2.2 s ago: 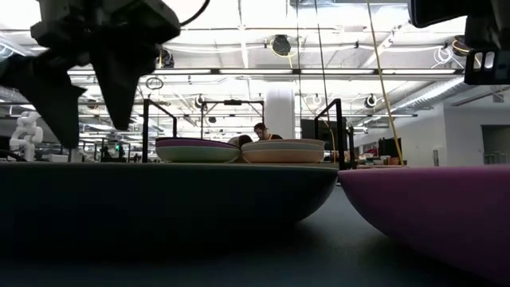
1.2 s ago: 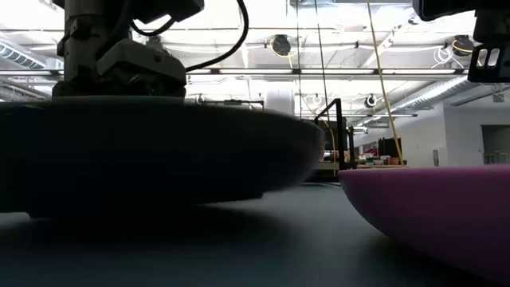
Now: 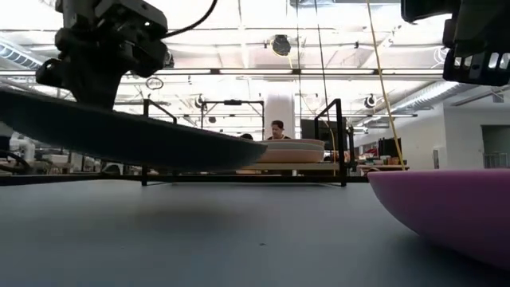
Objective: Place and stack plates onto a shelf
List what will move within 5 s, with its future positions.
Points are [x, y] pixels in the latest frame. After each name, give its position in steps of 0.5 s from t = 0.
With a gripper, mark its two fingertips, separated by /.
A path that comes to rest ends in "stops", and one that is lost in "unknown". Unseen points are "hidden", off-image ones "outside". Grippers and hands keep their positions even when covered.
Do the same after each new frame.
black plate: [124, 134] [124, 97] [176, 91] [226, 55] [214, 53] [218, 78] [209, 98] [202, 114] [200, 121] [198, 132] [196, 140]
robot's left gripper: [98, 126]/[99, 125] [110, 103]/[111, 102] [155, 90]/[155, 90] [199, 57]/[200, 56] [191, 51]/[191, 51] [198, 74]/[199, 74] [192, 98]/[192, 98] [193, 105]/[193, 105] [198, 115]/[198, 115] [201, 121]/[201, 120] [201, 119]/[202, 118]
robot's right gripper: [457, 41]/[455, 53] [442, 46]/[441, 57] [419, 51]/[419, 61] [415, 51]/[415, 61] [412, 52]/[414, 61] [399, 53]/[401, 62] [386, 54]/[389, 62] [386, 54]/[389, 62] [380, 55]/[383, 63] stops

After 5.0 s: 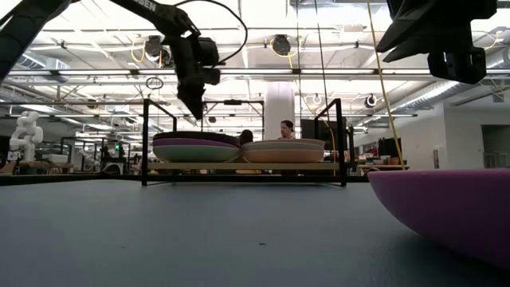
robot's left gripper: [201, 119]/[202, 118] [217, 100]/[217, 97] [227, 111]/[227, 111] [198, 148]/[198, 148] [207, 150]/[207, 150] [212, 150]/[212, 150] [220, 103]/[220, 103] [200, 34]/[200, 34] [161, 0]/[161, 0] outside outside
robot's right gripper: [380, 52]/[383, 60] [374, 53]/[378, 61] [381, 52]/[384, 60] [382, 51]/[384, 59] [381, 50]/[384, 59] [380, 48]/[383, 56] [399, 38]/[403, 48] [408, 39]/[413, 49] [507, 22]/outside outside outside

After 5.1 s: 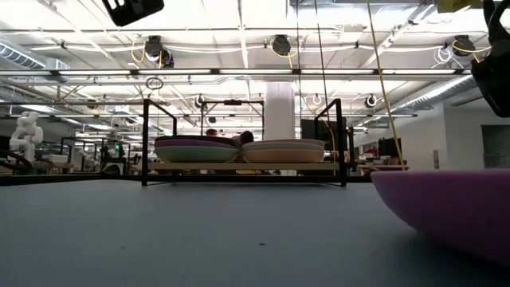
purple plate: [474, 213] [442, 161] [429, 109] [416, 57] [402, 5] [358, 4] [314, 5] [274, 12] [255, 27] [247, 28] [253, 49]
robot's left gripper: outside outside [164, 3]/[164, 2] outside outside [185, 16]/[185, 16] [193, 18]/[193, 18] [176, 2]/[176, 2] [182, 17]/[182, 16] [186, 31]/[188, 29] [187, 35]/[189, 33]
robot's right gripper: outside outside outside [505, 61]/[505, 61] [468, 14]/[468, 14] [407, 17]/[407, 17] [357, 17]/[357, 17] [312, 25]/[312, 25] [294, 43]/[294, 43] [274, 56]/[274, 56] [289, 42]/[289, 42]

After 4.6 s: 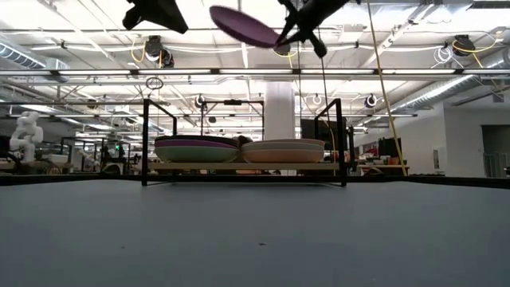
purple plate: [245, 27] [255, 54] [265, 81] [274, 104] [279, 112] [284, 120] [284, 127] [284, 133] [284, 139] stops
robot's left gripper: [186, 32]/[188, 30] [187, 36]/[189, 34] [187, 36]/[189, 34] [187, 37]/[189, 34] [187, 37]/[189, 34] [187, 37]/[189, 34] [187, 37]/[189, 34] [187, 36]/[189, 34] [196, 22]/[197, 19] [194, 2]/outside outside
robot's right gripper: [276, 49]/[276, 49] [290, 44]/[290, 44] [303, 70]/[303, 70] [294, 97]/[294, 97] [297, 108]/[297, 108] [299, 109]/[300, 109] [300, 109]/[301, 109] [297, 109]/[298, 109] [288, 87]/[289, 88] [278, 42]/[278, 42] outside

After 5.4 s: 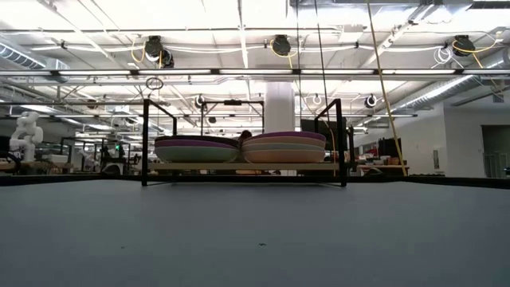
robot's left gripper: outside outside outside [151, 19]/[150, 19] [140, 47]/[140, 46] [127, 52]/[126, 52] [116, 50]/[115, 50] [120, 64]/[120, 64] stops
robot's right gripper: outside outside outside [371, 20]/[371, 20] [381, 47]/[381, 47] [390, 64]/[390, 64] [391, 68]/[391, 68] [392, 66]/[392, 66] [398, 63]/[398, 63] [407, 56]/[407, 56] [415, 63]/[415, 63]

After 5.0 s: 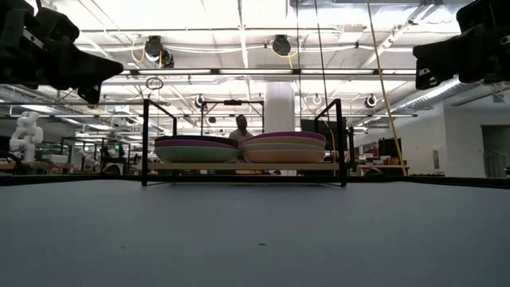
robot's left gripper: [120, 67]/[120, 67] [119, 67]/[119, 67] [113, 60]/[112, 60] stops

